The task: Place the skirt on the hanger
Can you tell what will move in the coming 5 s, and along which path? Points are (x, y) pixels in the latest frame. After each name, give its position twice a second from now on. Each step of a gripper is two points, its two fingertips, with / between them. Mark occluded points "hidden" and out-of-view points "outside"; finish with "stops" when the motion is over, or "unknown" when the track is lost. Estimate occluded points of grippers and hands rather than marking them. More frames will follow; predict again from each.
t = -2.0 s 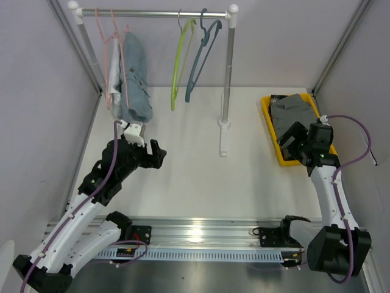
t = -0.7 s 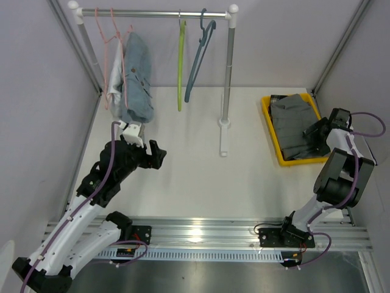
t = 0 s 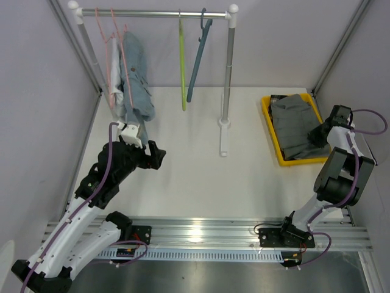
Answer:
grey pleated skirt: (297, 126) (303, 125) (289, 116) (196, 187) (181, 195) (181, 196) (181, 196) (181, 196) (187, 189) (221, 142) (208, 162)
robot's left gripper: (147, 147)/(165, 151) (147, 147)/(165, 151) (146, 146)/(164, 151) (150, 148)/(167, 152) (176, 162)/(190, 166) (201, 172)/(215, 181) (207, 175)/(222, 185) (211, 175)/(216, 178) (206, 166)/(206, 166) (173, 110)/(173, 110) (176, 166)/(176, 166)
robot's right gripper: (310, 138)/(313, 142) (319, 115)/(319, 115) (291, 79)/(291, 79) (223, 161)/(223, 161) (208, 171)/(228, 172) (235, 187)/(249, 194) (227, 180)/(240, 190) (222, 181)/(231, 189) (231, 180)/(231, 180) (262, 108)/(262, 108) (249, 173)/(249, 173)

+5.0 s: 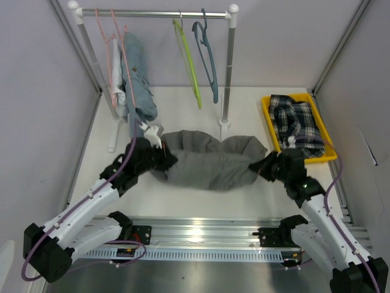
grey pleated skirt: (208, 160) (207, 177) stops
blue plastic hanger: (206, 56) (205, 56) (207, 56) (208, 56) (206, 56) (206, 56) (204, 56) (199, 53) (196, 54) (194, 76) (192, 97)
robot's left gripper: (176, 159)/(176, 159) (175, 177)/(184, 177) (168, 136)/(179, 138) (166, 89)/(179, 90) (200, 54)/(219, 54) (200, 53)/(220, 52) (201, 58)/(210, 58) (199, 53)/(200, 53) (199, 48)/(200, 49) (198, 67)/(199, 68) (186, 98)/(188, 99)
robot's right gripper: (251, 167)/(251, 167) (241, 181)/(251, 188) (244, 163)/(257, 171) (239, 109)/(255, 114) (242, 107)/(258, 111) (246, 117)/(261, 121) (248, 122)/(263, 126) (250, 121)/(265, 125) (252, 122)/(266, 126) (252, 126)/(266, 130) (248, 142)/(262, 146)

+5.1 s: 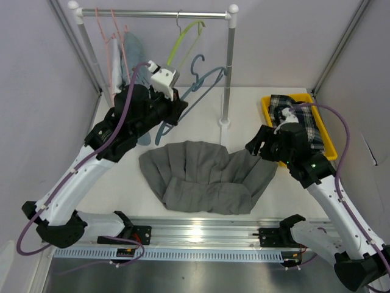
grey pleated skirt: (207, 178) (207, 178) (207, 178) (207, 178) (208, 178) (211, 180) (213, 184) (214, 187) (216, 189) stops
blue plastic hanger: (192, 99) (192, 146) (194, 171) (195, 174) (194, 176) (190, 188) (186, 200) (187, 198) (192, 196) (193, 193) (193, 189)
robot's left gripper: (185, 102)/(187, 103) (183, 157)/(183, 158) (188, 171)/(188, 172) (188, 175)/(189, 175) (187, 178)/(187, 179) (180, 187)/(181, 188) (176, 201)/(177, 201) (179, 197)/(180, 198) (183, 196)/(184, 197) (186, 195)/(186, 195) (184, 190)/(185, 190)
robot's right gripper: (246, 146)/(260, 149) (235, 182)/(251, 184) (235, 188)/(249, 191) (236, 185)/(249, 188) (240, 188)/(241, 189) (238, 220)/(239, 220) (237, 219)/(251, 221) (236, 217)/(251, 218) (241, 217)/(257, 219) (243, 219)/(257, 220) (245, 220)/(257, 220)

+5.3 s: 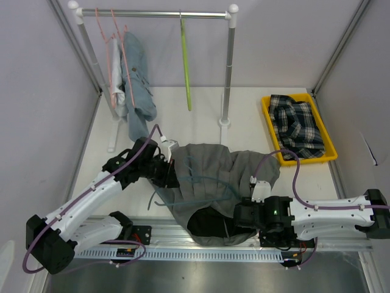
blue plastic hanger: (193, 187) (190, 181) (191, 176) (193, 174) (193, 174) (194, 175) (197, 179) (207, 179) (216, 180) (222, 183) (224, 184)
robot's left gripper: (178, 185)/(179, 185) (173, 178)/(174, 178) (174, 177)/(175, 177) (176, 167)/(177, 168) (167, 169)/(168, 170) (173, 173)/(174, 174) (180, 176)/(181, 177) (190, 175)/(191, 176) (205, 179)/(206, 180) (210, 179)/(211, 180) (214, 181)/(215, 182)
robot's right gripper: (245, 220)/(258, 220) (245, 218)/(256, 218) (250, 221)/(250, 221) (247, 185)/(247, 185) (254, 177)/(254, 177) (254, 174)/(254, 174) (254, 174)/(254, 174) (251, 174)/(251, 174) (250, 175)/(250, 175) (248, 179)/(249, 179) (236, 180)/(248, 179)

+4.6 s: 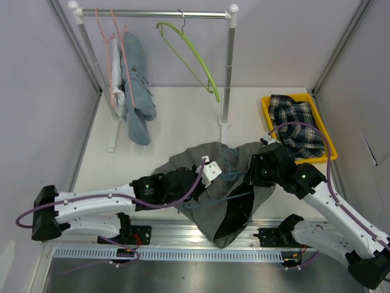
grey pleated skirt: (217, 189) (217, 189) (217, 189) (217, 189) (217, 189) (218, 189) (218, 189) (218, 189) (218, 189) (216, 186) (214, 180)
blue plastic hanger: (223, 183) (224, 185) (224, 185) (224, 185) (225, 185) (227, 184) (228, 181) (228, 180) (229, 180) (229, 178) (227, 172)
robot's left gripper: (211, 181)/(212, 182) (215, 182)/(216, 182) (215, 182)/(216, 183) (215, 182)/(216, 183) (216, 183)/(216, 183) (204, 167)/(214, 180) (209, 206)/(215, 220) (211, 222)/(223, 236) (211, 225)/(224, 238) (207, 229)/(207, 229) (192, 198)/(192, 198)
robot's right gripper: (244, 179)/(251, 180) (231, 177)/(244, 175) (224, 169)/(237, 167) (226, 170)/(235, 168) (231, 171)/(232, 171) (231, 170)/(232, 170) (232, 168)/(234, 168) (232, 168)/(234, 167) (233, 167)/(234, 167) (233, 166)/(234, 166) (232, 160)/(233, 160)

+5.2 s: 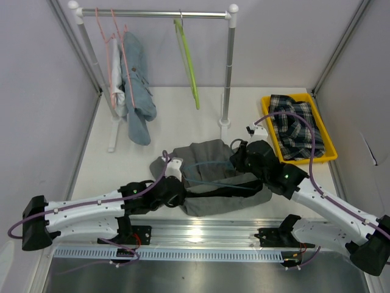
grey pleated skirt: (213, 178) (216, 173) (216, 172) (216, 171) (215, 170) (215, 170) (216, 171) (216, 172) stops
blue plastic hanger: (227, 170) (227, 168) (223, 168) (221, 172) (221, 170) (219, 167) (218, 167) (218, 167) (217, 167) (214, 168) (213, 170)
robot's left gripper: (187, 193)/(187, 193) (179, 181)/(179, 181) (176, 175)/(176, 175) (170, 170)/(170, 170) (170, 171)/(170, 171) (169, 171)/(169, 171) (168, 168)/(168, 168) (168, 164)/(168, 164) (163, 162)/(163, 162) stops
robot's right gripper: (232, 158)/(233, 158) (233, 157)/(234, 157) (231, 158)/(232, 158) (231, 161)/(232, 161) (230, 159)/(231, 159) (230, 157)/(231, 157) (230, 159)/(231, 159) (230, 160)/(232, 160) (228, 161)/(230, 161) (224, 164)/(226, 164) (222, 165)/(223, 165)

